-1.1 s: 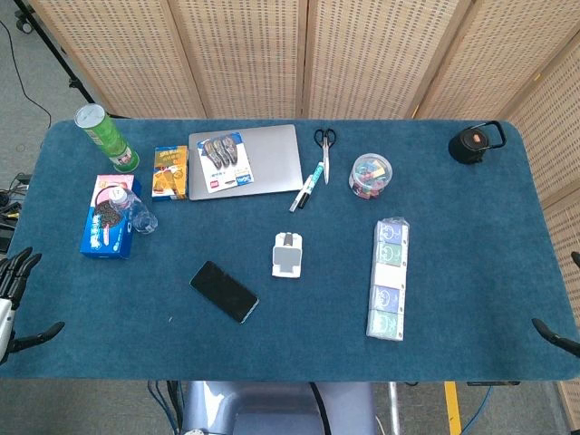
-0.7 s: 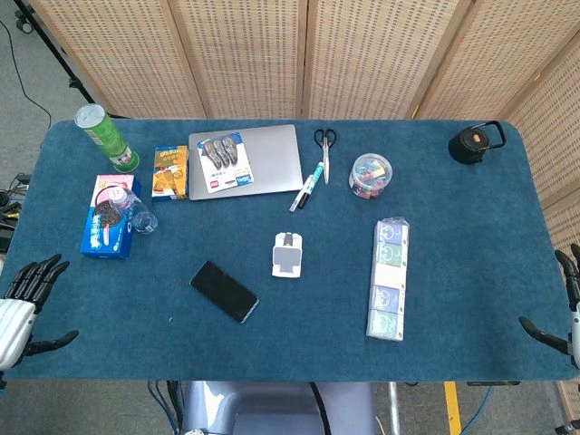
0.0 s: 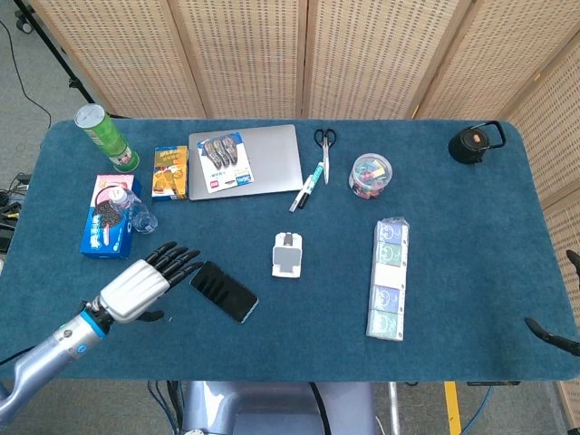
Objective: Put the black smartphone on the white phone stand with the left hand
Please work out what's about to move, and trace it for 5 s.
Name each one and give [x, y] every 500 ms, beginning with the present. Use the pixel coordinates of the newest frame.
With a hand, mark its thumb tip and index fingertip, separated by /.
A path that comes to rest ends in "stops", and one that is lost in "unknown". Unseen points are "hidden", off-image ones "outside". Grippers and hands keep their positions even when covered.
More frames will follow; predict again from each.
black smartphone: [224, 292] [224, 292] [224, 292] [224, 293] [223, 295] [216, 289] [219, 272] [251, 245] [279, 242] [284, 245] [284, 245]
left robot hand: [163, 314]/[203, 264] [195, 310]/[237, 271] [207, 310]/[248, 275] [215, 315]/[254, 284] [218, 312]/[253, 286] [213, 308]/[244, 278] [217, 288]/[249, 266] [240, 258]/[271, 240] [262, 247]/[298, 238] [267, 248]/[303, 242] [266, 246]/[302, 242]
right robot hand: [526, 319]/[567, 251] [530, 319]/[572, 250] [528, 319]/[569, 251] [529, 318]/[571, 250] [530, 317]/[574, 249] [529, 318]/[573, 250] [529, 319]/[573, 251] [534, 317]/[578, 251] [546, 312]/[578, 247] [552, 313]/[578, 248] [555, 314]/[578, 248]

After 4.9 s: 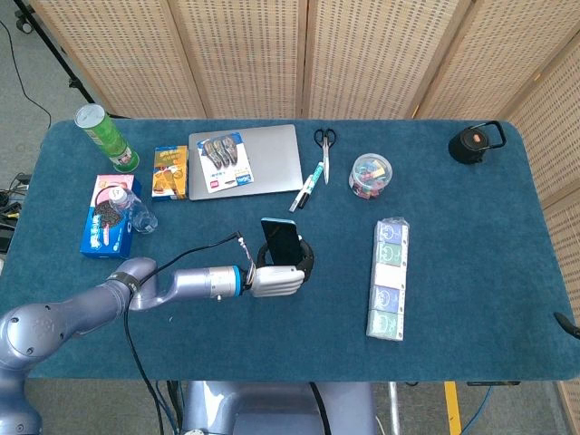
left robot hand: [266, 246]/[302, 241] [266, 248]/[303, 246] [267, 248]/[304, 247] [264, 246]/[301, 243] [263, 245]/[301, 240] [265, 246]/[304, 238] [266, 245]/[310, 237] [251, 246]/[298, 233] [195, 247]/[236, 218] [119, 265]/[129, 216] [79, 297]/[52, 233]
right robot hand: [555, 314]/[578, 248] [556, 314]/[578, 248] [558, 314]/[578, 249] [559, 314]/[578, 249] [559, 315]/[578, 250] [560, 316]/[578, 250] [560, 316]/[578, 251] [557, 317]/[578, 252] [549, 319]/[578, 253] [542, 319]/[578, 253] [537, 320]/[578, 253]

